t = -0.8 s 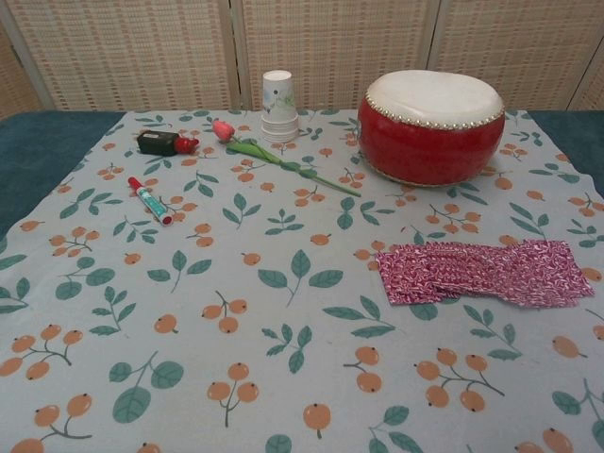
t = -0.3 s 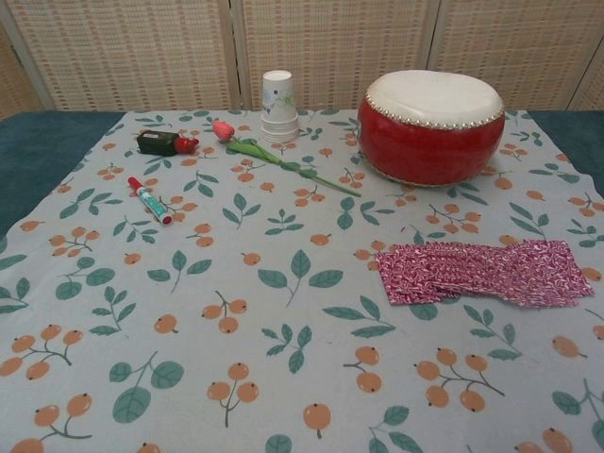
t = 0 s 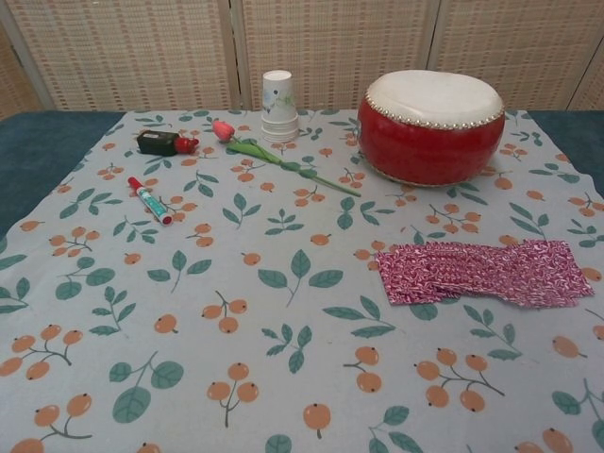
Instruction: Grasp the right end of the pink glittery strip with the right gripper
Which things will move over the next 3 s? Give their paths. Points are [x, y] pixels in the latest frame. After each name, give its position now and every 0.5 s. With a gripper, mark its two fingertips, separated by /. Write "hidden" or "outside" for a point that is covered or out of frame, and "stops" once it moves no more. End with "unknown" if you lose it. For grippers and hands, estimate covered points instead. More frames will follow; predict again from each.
pink patterned playing card: [557, 268] [557, 268] [563, 267] [573, 266] hidden hidden hidden
pink patterned playing card: [545, 271] [545, 271] [545, 271] [545, 271] [545, 271] [545, 271] [575, 252]
orange-tipped gripper: outside outside [565, 266]/[566, 262] [574, 267]/[575, 263] outside [553, 280]/[550, 276] [578, 265]/[575, 260]

